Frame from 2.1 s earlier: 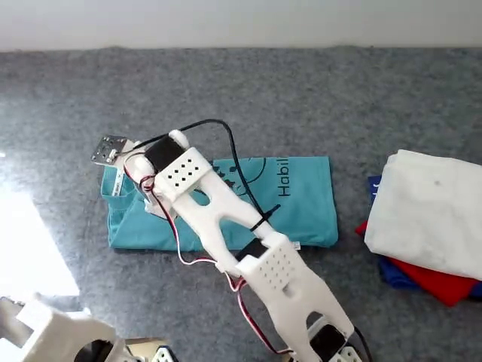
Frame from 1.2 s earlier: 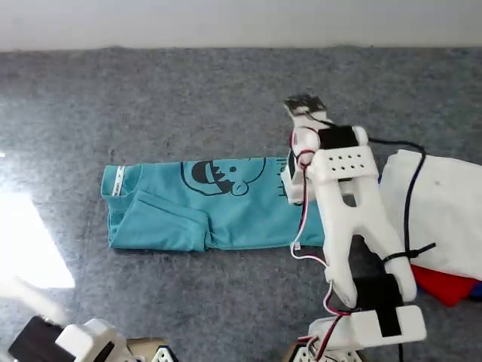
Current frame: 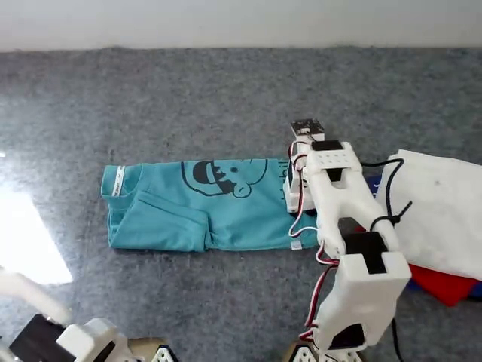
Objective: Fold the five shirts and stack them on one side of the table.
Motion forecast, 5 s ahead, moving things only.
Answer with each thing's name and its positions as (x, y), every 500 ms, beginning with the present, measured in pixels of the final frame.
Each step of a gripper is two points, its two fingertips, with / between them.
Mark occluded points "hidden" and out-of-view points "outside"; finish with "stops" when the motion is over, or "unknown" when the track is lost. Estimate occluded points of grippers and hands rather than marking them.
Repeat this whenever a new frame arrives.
teal printed shirt: (220, 204) (204, 198) (178, 196) (157, 195) (162, 204) (162, 204) (160, 204) stops
right gripper: (313, 210)/(319, 208) (277, 181)/(283, 178) (204, 183)/(209, 179) (136, 183)/(140, 177) (145, 189)/(154, 179) (128, 232)/(136, 221) (145, 204)/(153, 194) (139, 229)/(146, 218) (124, 222)/(130, 210) (117, 228)/(122, 216) (148, 205)/(158, 194)

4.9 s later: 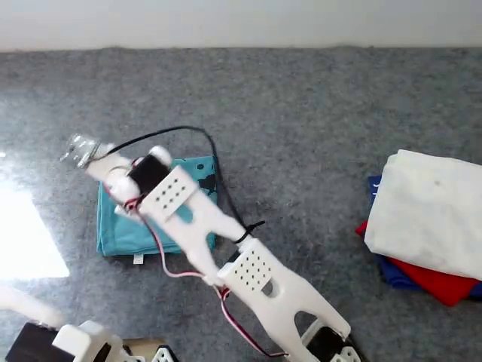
teal printed shirt: (157, 206) (157, 206) (157, 206) (159, 206) (196, 210) (243, 215) (261, 217) (261, 217) (261, 217) (262, 216) (265, 216)
right gripper: (143, 206)/(151, 195) (169, 204)/(190, 190) (171, 223)/(208, 207) (179, 230)/(211, 220) (227, 218)/(248, 201) (284, 204)/(295, 176) (301, 186)/(321, 166) (282, 188)/(323, 187) (270, 199)/(316, 211) (278, 202)/(302, 213) (294, 204)/(303, 209)

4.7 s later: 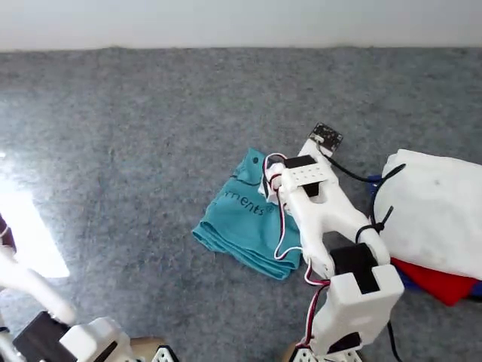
teal printed shirt: (262, 216) (268, 216) (342, 204) (408, 199) (425, 208) (426, 211) stops
right gripper: (285, 202)/(295, 209) (300, 206)/(308, 210) (365, 203)/(372, 205) (423, 204)/(431, 206) (444, 210)/(456, 214) (430, 209)/(449, 214) (403, 209)/(418, 211) (391, 210)/(402, 211) (395, 179)/(404, 179) (403, 147)/(411, 148) (407, 138)/(415, 139)

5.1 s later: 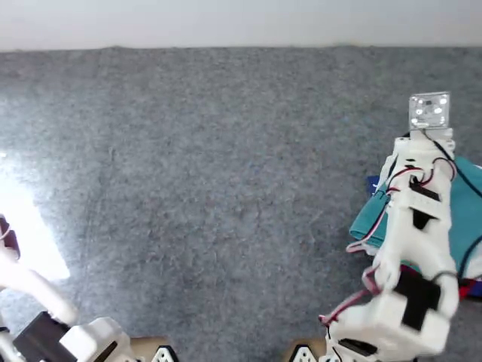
left gripper: outside outside outside outside (68, 192)/(75, 190) (124, 195)/(130, 195) (151, 207)/(156, 208) (153, 234)/(159, 234) (153, 247)/(159, 248) stops
right gripper: (407, 137)/(415, 137) (403, 138)/(410, 138) (398, 139)/(406, 140) (373, 167)/(380, 167) (356, 204)/(363, 205) (346, 224)/(353, 226) (341, 250)/(348, 251) (341, 264)/(347, 266) stops

